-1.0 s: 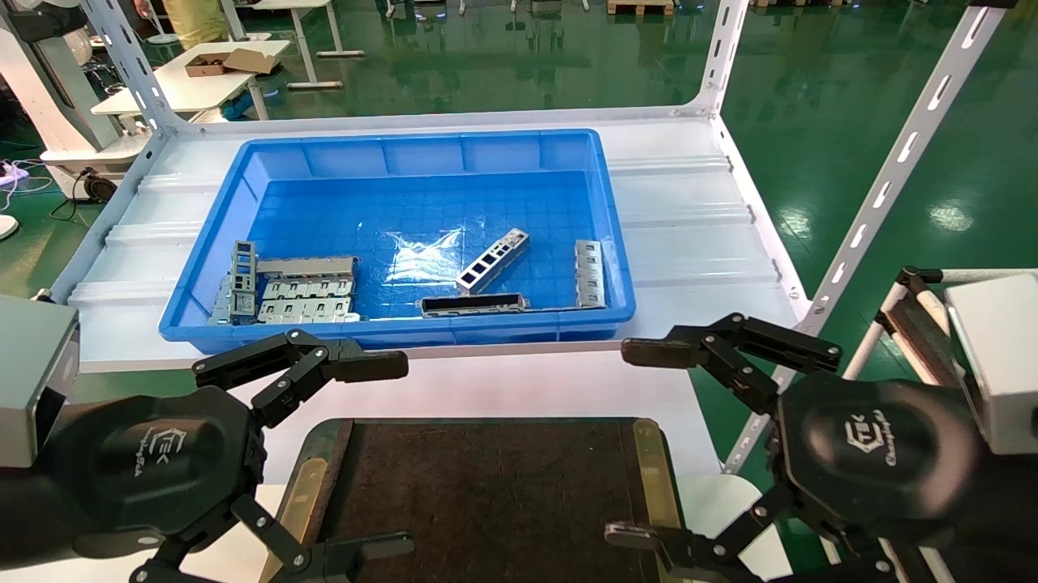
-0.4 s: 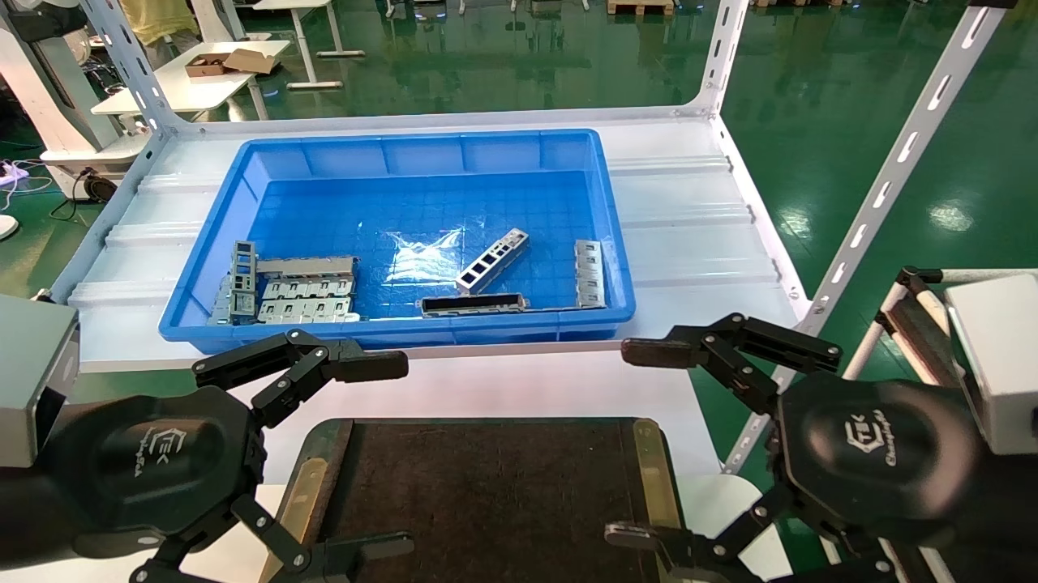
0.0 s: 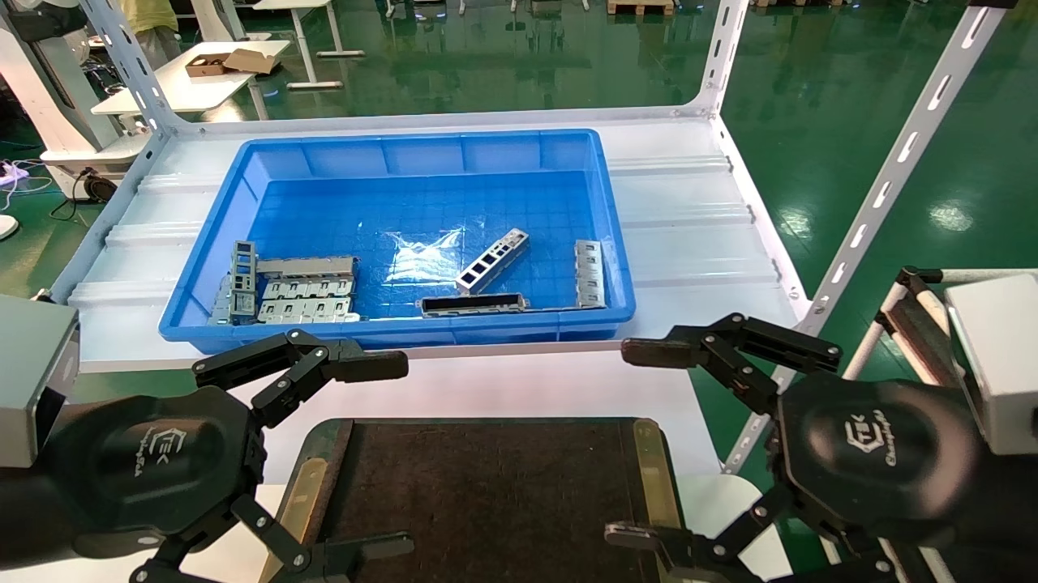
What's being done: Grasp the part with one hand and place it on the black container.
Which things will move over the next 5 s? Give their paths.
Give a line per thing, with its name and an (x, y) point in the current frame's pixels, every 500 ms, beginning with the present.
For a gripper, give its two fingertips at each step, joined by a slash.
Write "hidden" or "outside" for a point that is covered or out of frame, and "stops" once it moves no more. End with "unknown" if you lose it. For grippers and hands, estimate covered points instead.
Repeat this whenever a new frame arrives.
perforated metal bracket: (493, 261) (493, 261) (493, 261) (493, 261) (493, 261) (493, 261) (493, 261) (498, 262) (502, 257) (505, 223) (514, 188)
robot's left gripper: (386, 531)/(385, 385) (412, 483)/(402, 355) (474, 338)/(442, 258) (510, 253)/(470, 201) (527, 252)/(486, 211) (519, 273)/(478, 235) (516, 281)/(479, 248) (509, 280)/(484, 259) (501, 263)/(490, 254) (503, 217)/(493, 210) (506, 186)/(497, 177)
robot's right gripper: (623, 535)/(623, 350) (623, 535)/(623, 350) (623, 535)/(623, 350) (623, 535)/(623, 350) (623, 535)/(623, 350) (623, 535)/(622, 350) (615, 524)/(616, 356) (596, 486)/(599, 381) (587, 448)/(589, 412) (587, 434)/(587, 425) (586, 434)/(587, 425)

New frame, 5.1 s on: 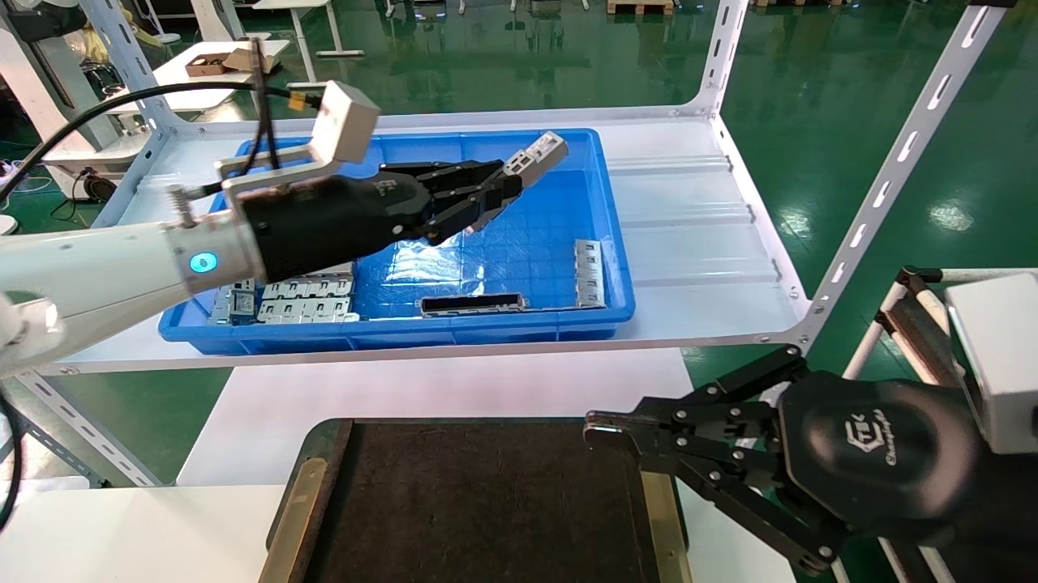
perforated metal bracket: (516, 181) (509, 309) (494, 437) (495, 486) (493, 483) (495, 474) (500, 472) (502, 478) stops
robot's left gripper: (505, 192)/(496, 183) (484, 310)/(478, 298) (478, 441)/(469, 431) (490, 483)/(480, 478) (496, 480)/(486, 479) (495, 469)/(485, 470) (500, 474)/(490, 475) (500, 479)/(489, 480) (505, 471)/(490, 473) (498, 457)/(468, 454) (445, 475)/(404, 454)
robot's right gripper: (586, 434)/(587, 425) (586, 434)/(587, 425) (586, 434)/(587, 425) (586, 434)/(587, 425) (586, 434)/(587, 425) (586, 434)/(587, 425) (586, 434)/(587, 425) (586, 434)/(587, 425) (587, 443)/(588, 417) (593, 476)/(595, 389) (612, 518)/(613, 360)

